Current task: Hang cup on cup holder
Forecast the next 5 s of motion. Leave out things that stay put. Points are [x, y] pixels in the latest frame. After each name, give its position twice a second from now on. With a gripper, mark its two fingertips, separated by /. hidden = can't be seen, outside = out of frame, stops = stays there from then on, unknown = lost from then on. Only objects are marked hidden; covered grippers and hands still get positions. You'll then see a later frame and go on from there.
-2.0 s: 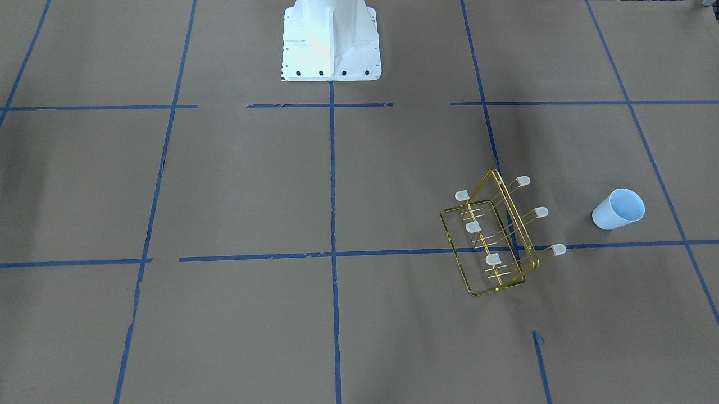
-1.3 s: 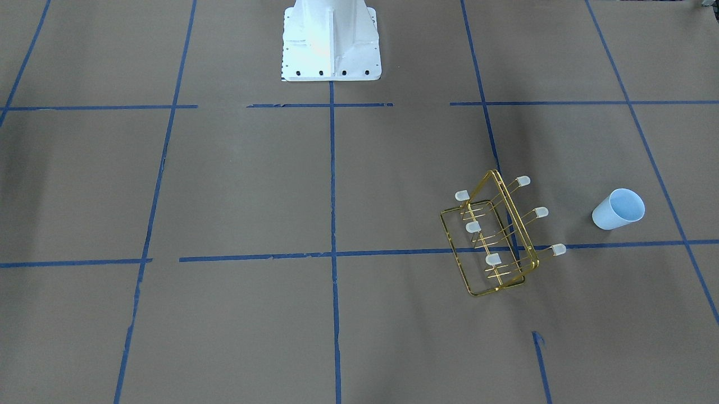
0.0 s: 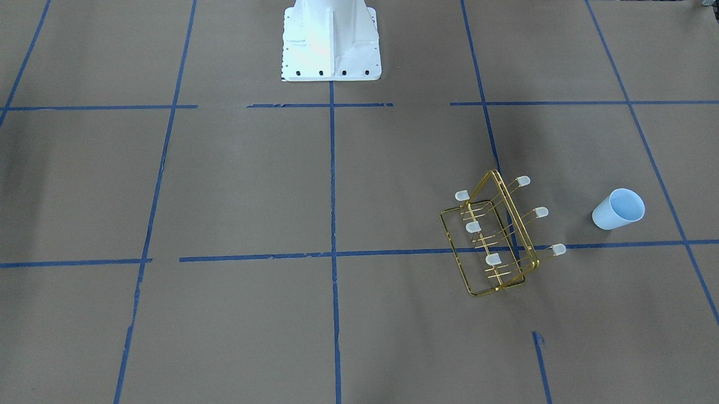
robot's left gripper: outside outside outside outside outside/[686, 179] [707, 171]/[658, 167] [689, 165]/[644, 161] [683, 170]/[642, 168] [683, 172]/[642, 170] [670, 176]/[629, 176] [652, 185]/[612, 184]

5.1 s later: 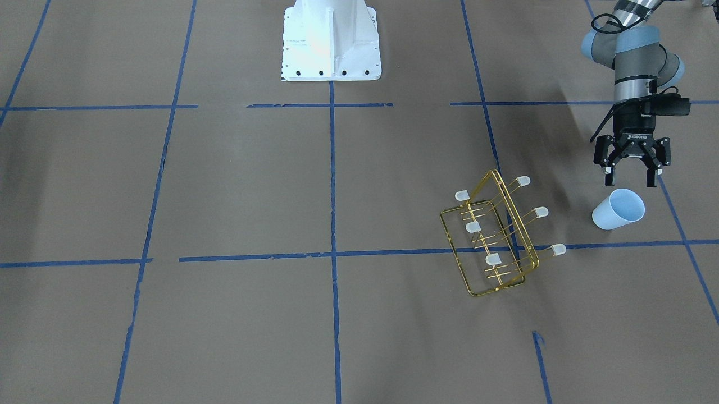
robot's left gripper: [650, 187]/[611, 186] [640, 197]/[602, 196] [628, 206]/[591, 205] [624, 211]/[587, 210] [626, 212]/[590, 211] [622, 214]/[587, 213] [621, 215]/[587, 214] [623, 219]/[589, 218] [629, 224]/[595, 223] [628, 226]/[596, 226] [623, 227]/[596, 227]

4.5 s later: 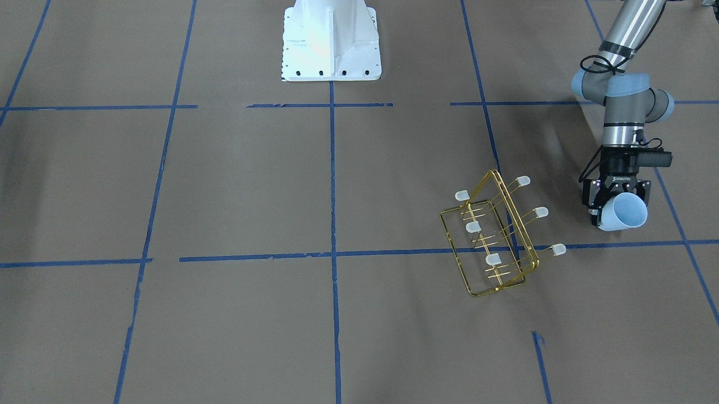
light blue cup: [622, 212] [623, 207] [624, 202] [629, 179] [636, 162] [644, 152] [668, 143] [683, 134] [659, 128] [634, 125] [607, 138]
robot's left gripper: [627, 226]/[596, 226] [622, 227]/[596, 227] [623, 224]/[595, 222] [634, 201]/[600, 197] [642, 185]/[603, 181] [674, 173]/[631, 179] outside/[681, 174] outside/[709, 152] [705, 114]/[694, 137] [657, 115]/[663, 133] [627, 130]/[636, 146]

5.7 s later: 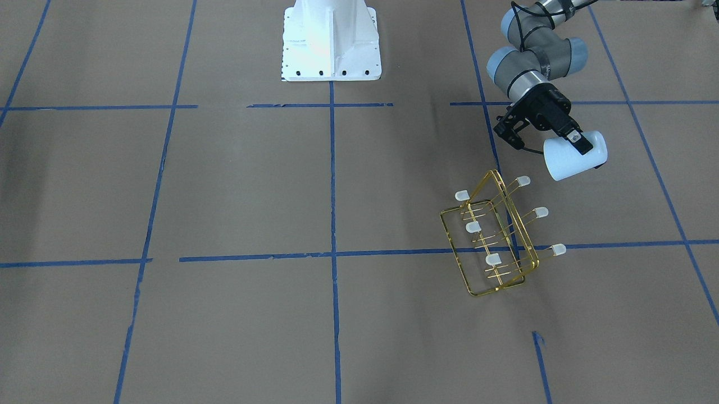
light blue cup: [575, 155] [561, 167] [550, 178] [543, 182] [540, 186] [538, 187] [532, 188] [525, 188] [517, 188] stops
robot's left gripper: [590, 151]/[602, 164] [575, 165]/[588, 176] [562, 176]/[576, 186] [555, 181]/[570, 190] [551, 185]/[565, 194] [550, 188]/[563, 196] [549, 187]/[563, 195] [545, 181]/[562, 193] [555, 172]/[570, 186] [599, 146]/[604, 167] [640, 121]/[622, 152]

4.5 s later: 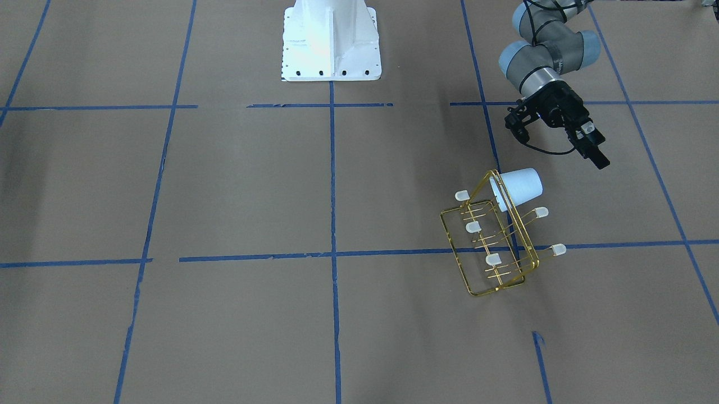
robot's left gripper: [601, 144]/[606, 166] [641, 121]/[622, 152] [640, 130]/[591, 152] [631, 139]/[575, 144] [614, 162]/[567, 153] [618, 168]/[579, 159] [623, 152]/[593, 146] outside/[713, 168] outside outside outside

